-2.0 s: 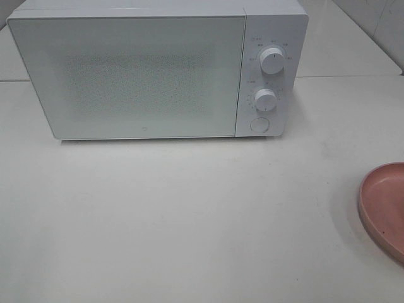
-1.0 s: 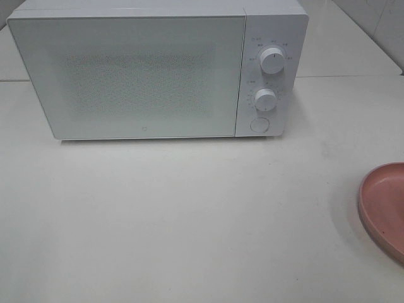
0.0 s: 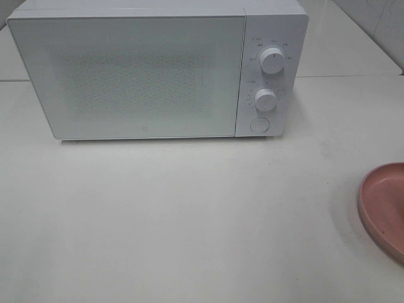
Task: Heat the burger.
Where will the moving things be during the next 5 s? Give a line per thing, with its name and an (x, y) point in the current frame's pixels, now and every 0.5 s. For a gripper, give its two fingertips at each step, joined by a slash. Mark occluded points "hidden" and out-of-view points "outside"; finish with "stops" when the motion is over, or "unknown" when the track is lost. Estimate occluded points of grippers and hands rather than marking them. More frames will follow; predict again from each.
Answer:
black robot gripper: outside outside (364, 78)/(369, 74) (347, 89)/(352, 86) (318, 108)/(323, 105) (289, 126)/(294, 125) (285, 130)/(290, 128) (296, 129)/(301, 129) (302, 134)/(305, 138) (295, 143)/(296, 148) (280, 146)/(281, 151)

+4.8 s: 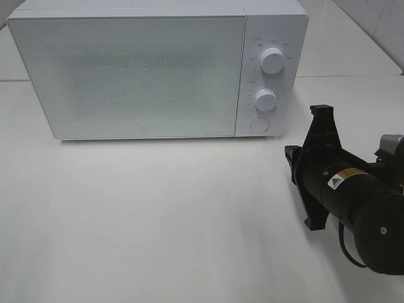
white microwave door: (136, 79) (136, 79) (136, 79) (136, 79) (136, 79) (136, 79) (136, 79) (115, 98) (81, 129) (51, 144) (47, 146)
black robot gripper: (287, 148)/(288, 153) (269, 143)/(270, 148) (263, 131)/(263, 136) (264, 126)/(264, 131) (258, 124)/(259, 129) (256, 123)/(257, 128) (257, 122)/(258, 127) (258, 121)/(258, 126) (257, 121)/(258, 126) (258, 121)/(259, 126) (258, 133)/(260, 138)

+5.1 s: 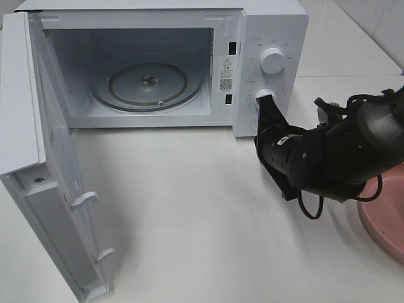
black robot gripper: (258, 136)/(260, 141) (251, 152)/(254, 157) (291, 185)/(297, 185) (333, 218)/(359, 211) (341, 239)/(383, 220) (358, 230)/(401, 211) (360, 226)/(403, 209) (343, 226)/(399, 212) (338, 233)/(395, 220) (340, 236)/(391, 225) (343, 239)/(386, 228)

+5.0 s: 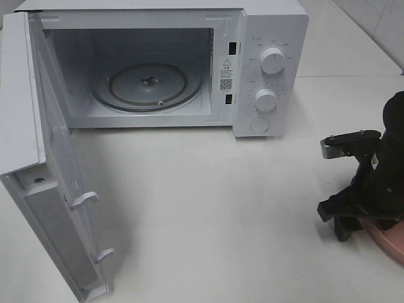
pink plate: (403, 216) (403, 216) (403, 216) (403, 213) (403, 211) (403, 202) hidden hidden (403, 191) (403, 192) (403, 184)
black robot gripper: (343, 239)/(386, 228) (357, 235)/(379, 228) (365, 233)/(374, 228) (376, 235)/(384, 229) (380, 235)/(387, 229) (381, 231)/(388, 225) (393, 226)/(399, 219) (391, 226)/(397, 219) (381, 234)/(387, 225) (379, 239)/(385, 231) (388, 233)/(392, 224)

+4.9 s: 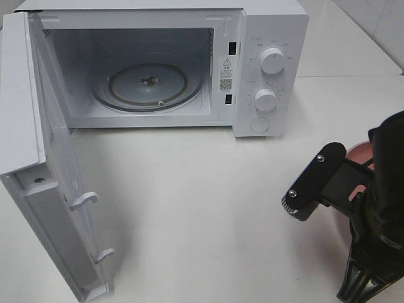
pink plate: (403, 186) (398, 175) (376, 176) (356, 175) (328, 171) (294, 171) (266, 170) (241, 167) (218, 160) (212, 153) (208, 156)
burger: hidden (403, 150) (384, 149) (362, 145) (326, 137) (284, 134) (252, 133) (223, 131) (199, 123) (193, 117) (188, 123)
black robot gripper: (388, 235)/(392, 226) (388, 226)/(391, 217) (377, 227)/(379, 216) (362, 224)/(364, 213) (340, 218)/(341, 207) (314, 215)/(314, 204) (292, 213)/(292, 203) (274, 211)/(274, 201) (258, 203)/(259, 192) (259, 189)/(260, 179) (259, 187)/(260, 177)

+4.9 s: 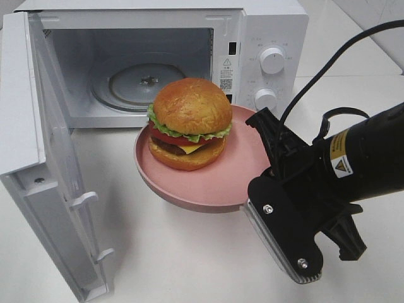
pink plate: (210, 157) (200, 153) (191, 148) (178, 136) (165, 123) (155, 109) (146, 100) (140, 97) (134, 84) (137, 78) (137, 74)
burger: (189, 124) (183, 120) (176, 116) (167, 105) (158, 94) (149, 80) (141, 73) (133, 71) (129, 59) (133, 53) (133, 49)
black robot gripper: (261, 188)/(262, 178) (250, 182)/(251, 172) (239, 175)/(240, 166) (221, 159)/(222, 150) (202, 142)/(202, 135) (185, 127)/(186, 120) (173, 118)/(173, 111) (162, 114)/(162, 108) (150, 101)/(151, 95) (149, 96)/(150, 90) (149, 93)/(149, 86)

